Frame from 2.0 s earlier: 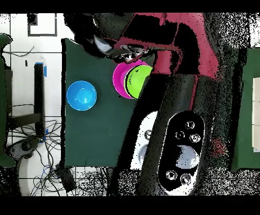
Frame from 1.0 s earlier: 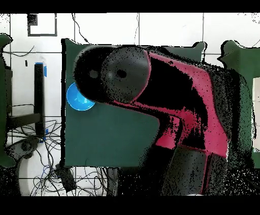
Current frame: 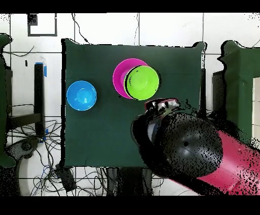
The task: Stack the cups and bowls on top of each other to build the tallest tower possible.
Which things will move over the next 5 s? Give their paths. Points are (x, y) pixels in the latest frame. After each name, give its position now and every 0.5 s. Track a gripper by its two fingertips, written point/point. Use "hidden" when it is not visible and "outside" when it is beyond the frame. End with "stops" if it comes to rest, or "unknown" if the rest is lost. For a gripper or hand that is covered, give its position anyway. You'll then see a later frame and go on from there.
gripper: (166, 106)/(169, 119) (164, 102)/(167, 114) (164, 101)/(167, 112) (170, 97)/(172, 108) (176, 98)/(177, 109) (190, 101)/(192, 112) (197, 102)/(201, 112) (202, 102)/(207, 112) (212, 107)/(217, 116) (214, 114)/(221, 121) (209, 113)/(216, 120)

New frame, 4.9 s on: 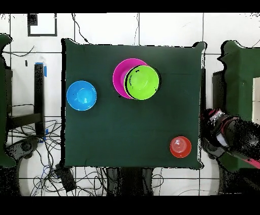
gripper: (211, 114)/(218, 121) (202, 113)/(208, 119) (193, 113)/(199, 118) (186, 111)/(193, 116) (180, 113)/(186, 118) (171, 116)/(178, 121) (167, 117)/(173, 121) (162, 116)/(168, 120) (159, 119)/(165, 123) (166, 122)/(172, 126) (176, 122)/(182, 127)

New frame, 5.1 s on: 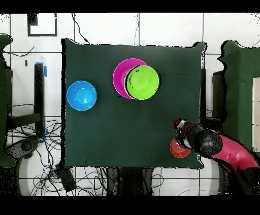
gripper: (177, 122)/(183, 127) (176, 123)/(182, 128) (176, 126)/(181, 131) (172, 128)/(177, 133) (166, 127)/(171, 132) (163, 128)/(167, 133) (165, 127)/(170, 132) (178, 128)/(183, 133) (178, 128)/(182, 133) (176, 129)/(180, 134) (180, 130)/(185, 136)

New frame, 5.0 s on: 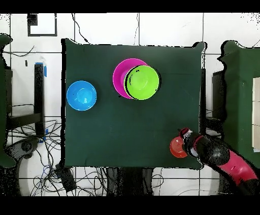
small red bowl: (180, 147) (180, 147) (180, 146) (179, 143) (175, 142) (174, 144) (175, 145) (181, 139) (181, 122) (180, 118) (180, 120)
gripper: (182, 131)/(186, 137) (180, 132)/(184, 137) (171, 133)/(176, 139) (167, 135)/(171, 140) (164, 136)/(168, 141) (166, 137)/(167, 137) (170, 136)/(171, 136) (186, 132)/(186, 132) (193, 129)/(193, 129) (189, 129)/(189, 129) (185, 131)/(185, 131)

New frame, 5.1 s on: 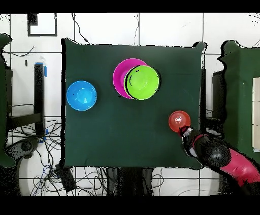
gripper: (182, 128)/(186, 132) (176, 124)/(181, 129) (170, 124)/(175, 129) (164, 122)/(169, 127) (166, 114)/(170, 119) (172, 109)/(177, 114) (175, 108)/(179, 112) (172, 108)/(176, 112) (167, 108)/(172, 113) (167, 105)/(171, 109) (171, 102)/(175, 106)

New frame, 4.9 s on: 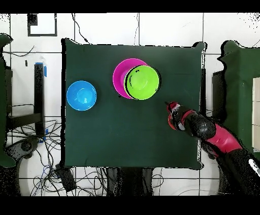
gripper: (169, 103)/(173, 108) (172, 101)/(177, 105) (172, 100)/(176, 105) (167, 103)/(172, 108) (174, 109)/(179, 113) (190, 115)/(196, 120) (196, 119)/(201, 124) (193, 120)/(198, 126) (188, 122)/(193, 128) (182, 124)/(186, 129) (177, 126)/(181, 131)

